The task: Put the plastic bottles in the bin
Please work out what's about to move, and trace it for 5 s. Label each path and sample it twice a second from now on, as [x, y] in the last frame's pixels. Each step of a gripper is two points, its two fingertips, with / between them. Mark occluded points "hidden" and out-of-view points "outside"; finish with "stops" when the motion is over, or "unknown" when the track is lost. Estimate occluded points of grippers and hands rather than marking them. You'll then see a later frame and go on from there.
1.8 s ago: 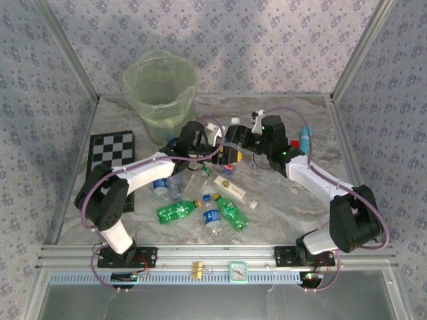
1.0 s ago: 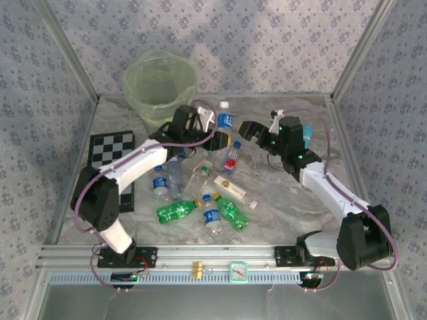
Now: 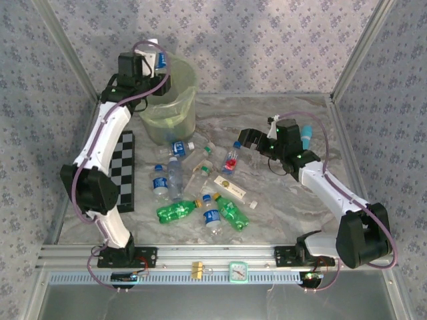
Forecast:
water bottle with blue label and white cap: [158, 64] [163, 74] hidden hidden hidden hidden hidden hidden hidden hidden hidden
water bottle with red flower label: [231, 159] [231, 159] [231, 159] [231, 159] [231, 159] [231, 159] [231, 157] [232, 153] [232, 141] [231, 140] [229, 139]
robot's left gripper: [153, 79]/[166, 80] [156, 90]/[171, 91] [155, 87]/[178, 89] [165, 101]/[189, 105] [189, 140]/[210, 144] [185, 145]/[207, 145] [186, 146]/[207, 146] [196, 144]/[215, 143] [216, 147]/[230, 147] [223, 150]/[234, 150] [225, 149]/[231, 150]
robot's right gripper: [241, 136]/[258, 143] [239, 138]/[256, 146] [236, 142]/[253, 150] [226, 149]/[244, 158] [225, 147]/[244, 156] [226, 148]/[243, 155] [230, 149]/[240, 154] [228, 138]/[237, 143] [228, 127]/[236, 132] [226, 127]/[234, 131] [224, 126]/[236, 131]

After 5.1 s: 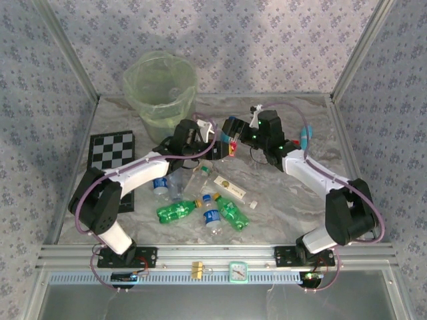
water bottle with red flower label: [229, 139] [220, 127] [200, 113] [180, 100] [164, 93] hidden hidden hidden hidden hidden hidden
robot's left gripper: [224, 149]/[231, 149] [214, 136]/[222, 137] [190, 88]/[199, 90] [149, 79]/[160, 79] [149, 91]/[164, 90] [145, 92]/[166, 90] [151, 117]/[172, 115] [160, 145]/[177, 138] [159, 147]/[177, 140] stops
robot's right gripper: [224, 124]/[238, 130] [239, 126]/[255, 134] [239, 134]/[256, 142] [237, 135]/[255, 142] [235, 139]/[253, 146] [229, 140]/[248, 144] [205, 164]/[224, 157] [209, 187]/[226, 173] [209, 188]/[224, 176] [214, 184]/[224, 176] [215, 184]/[226, 174]

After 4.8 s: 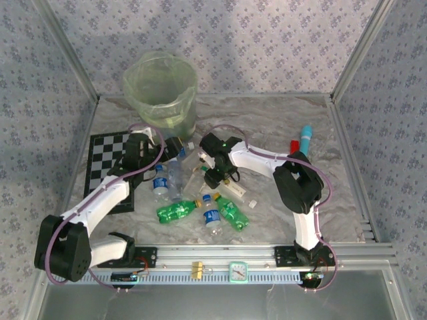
square clear bottle with white label: [232, 189] [239, 175] [246, 162] [235, 147] [230, 147] [229, 146] [223, 132] [205, 95] [173, 67] [156, 75] [160, 88]
robot's left gripper: [161, 150]/[178, 142] [164, 148]/[181, 140] [186, 147]/[204, 146] [219, 150]/[234, 154] [226, 148]/[241, 153] [227, 148]/[236, 150] [222, 146]/[231, 148] [204, 93]/[216, 97] [160, 73]/[174, 76] [148, 77]/[162, 80] [145, 85]/[167, 88]
robot's right gripper: [214, 184]/[225, 174] [217, 182]/[226, 174] [231, 146]/[242, 142] [227, 126]/[238, 126] [223, 126]/[233, 127] [224, 123]/[239, 127] [237, 122]/[255, 128] [237, 133]/[255, 139] [237, 137]/[255, 142] stops

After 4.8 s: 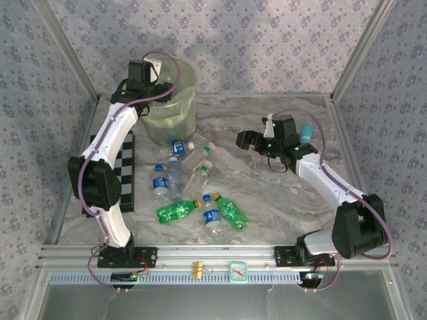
square clear bottle with white label: [159, 85] [162, 92] [165, 98] stops
green soda bottle with yellow cap: [232, 212] [232, 212] [232, 212] [233, 210] [235, 207] [237, 198] [237, 170] [237, 147] [236, 147] [235, 146] [230, 134]
water bottle with blue label and blue cap: [211, 215] [211, 215] [211, 215] [207, 217] [201, 219] [196, 220] stops
robot's left gripper: [146, 84]/[166, 88] [144, 89]/[167, 91] [161, 111]/[183, 110] [177, 139]/[197, 136] [177, 140]/[197, 137] [178, 141]/[197, 138] [196, 146]/[214, 146] [219, 156]/[235, 159] [227, 156]/[241, 159] [231, 156]/[241, 158] [231, 156]/[240, 159]
robot's right gripper: [238, 140]/[256, 145] [232, 145]/[251, 149] [214, 181]/[235, 176] [217, 207]/[235, 197] [223, 211]/[238, 201] [226, 198]/[238, 193] [232, 156]/[243, 159] [229, 139]/[238, 144] [227, 138]/[235, 143] [228, 138]/[236, 144] [229, 136]/[243, 145]

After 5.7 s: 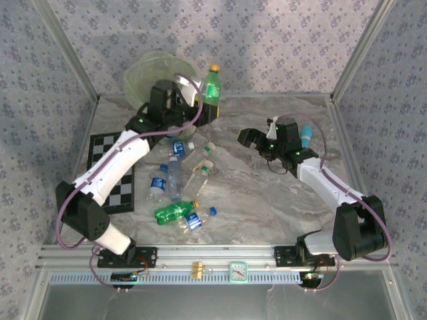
green soda bottle with yellow cap: [211, 92] [165, 62] [163, 79] [164, 99] [165, 103] stops
water bottle with blue label and blue cap: [196, 219] [196, 219] [196, 219] [196, 219] [196, 219] [196, 219] [196, 219] [196, 221] [195, 217] [203, 201] [211, 143]
water bottle with blue label and blue cap: [158, 184] [158, 184] [158, 184] [158, 184] [158, 184] [158, 184] [158, 184] [154, 180] [148, 179] stops
robot's left gripper: [205, 103]/[217, 108] [158, 74]/[172, 78] [152, 94]/[166, 96] [147, 89]/[168, 92] [176, 129]/[196, 137] [188, 184]/[204, 193] [183, 216]/[197, 223] [186, 219]/[201, 227] [186, 221]/[196, 227] [199, 205]/[209, 211] [209, 146]/[219, 151]
robot's right gripper: [239, 137]/[255, 147] [239, 140]/[255, 149] [237, 143]/[254, 151] [235, 143]/[252, 150] [232, 145]/[249, 153] [230, 144]/[246, 152] [229, 143]/[245, 151] [229, 143]/[245, 151] [230, 142]/[247, 151] [235, 142]/[251, 152] [239, 142]/[254, 153]

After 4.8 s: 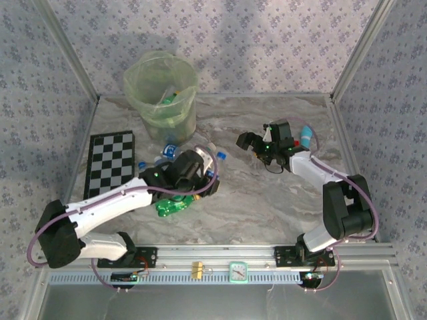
water bottle with blue label and blue cap: [210, 173] [213, 99] [180, 84] [153, 73] hidden [151, 103] stops
green soda bottle with yellow cap: [175, 205] [175, 205] [175, 205] [175, 205] [175, 205] [175, 205] [175, 205] [175, 205] [177, 206] [181, 209] [183, 211]
robot's left gripper: [207, 178]/[217, 183] [205, 100]/[216, 106] [163, 70]/[175, 73] [147, 84]/[159, 86] [148, 85]/[168, 86] [150, 112]/[174, 112] [159, 172]/[181, 169] [161, 196]/[184, 197] [169, 203]/[191, 206] [174, 209]/[191, 214] [182, 209]/[193, 214]
robot's right gripper: [238, 142]/[254, 153] [239, 142]/[254, 153] [239, 142]/[254, 152] [239, 142]/[254, 153] [239, 142]/[254, 153] [234, 142]/[249, 152] [222, 144]/[236, 153] stops

